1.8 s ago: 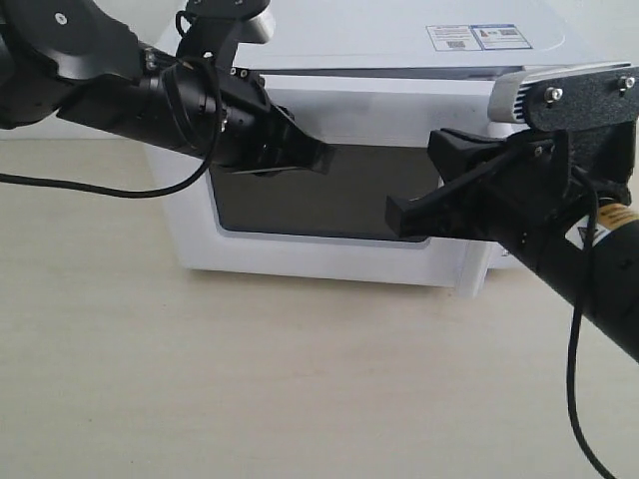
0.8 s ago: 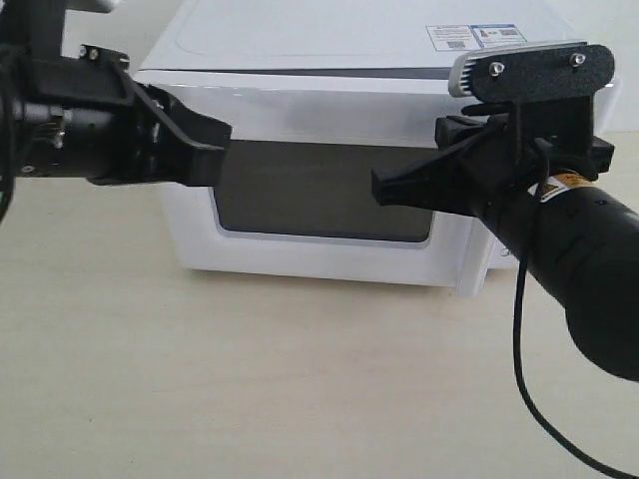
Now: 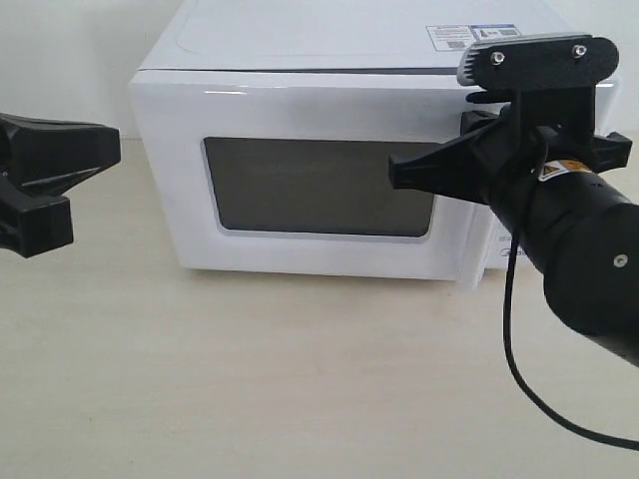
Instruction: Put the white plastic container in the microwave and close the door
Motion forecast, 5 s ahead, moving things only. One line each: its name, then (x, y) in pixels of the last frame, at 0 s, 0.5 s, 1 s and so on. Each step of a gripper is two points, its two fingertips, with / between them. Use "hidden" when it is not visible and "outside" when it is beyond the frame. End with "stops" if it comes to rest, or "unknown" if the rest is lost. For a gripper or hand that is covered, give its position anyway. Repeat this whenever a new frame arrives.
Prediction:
robot's left gripper: (112, 139)/(116, 140) (103, 123)/(108, 124) (102, 122)/(107, 124) (91, 109)/(96, 110) (85, 106)/(89, 107) stops
robot's right gripper: (470, 122)/(470, 122) (467, 116)/(467, 116) (475, 86)/(475, 86) (446, 125)/(446, 125) (460, 167)/(460, 167) (459, 168)/(459, 168) (457, 170)/(457, 170) (474, 147)/(474, 147) (535, 87)/(535, 87) outside outside

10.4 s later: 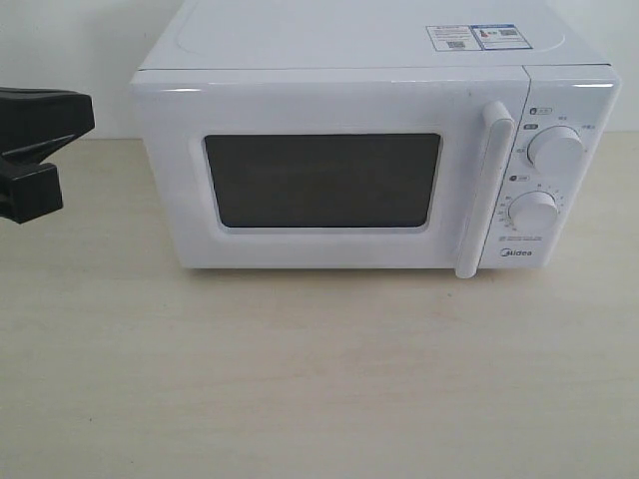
robot's left gripper: (84, 105)/(89, 107) (84, 105)/(89, 107) (84, 105)/(89, 107) (74, 96)/(79, 98) outside outside outside outside outside outside outside

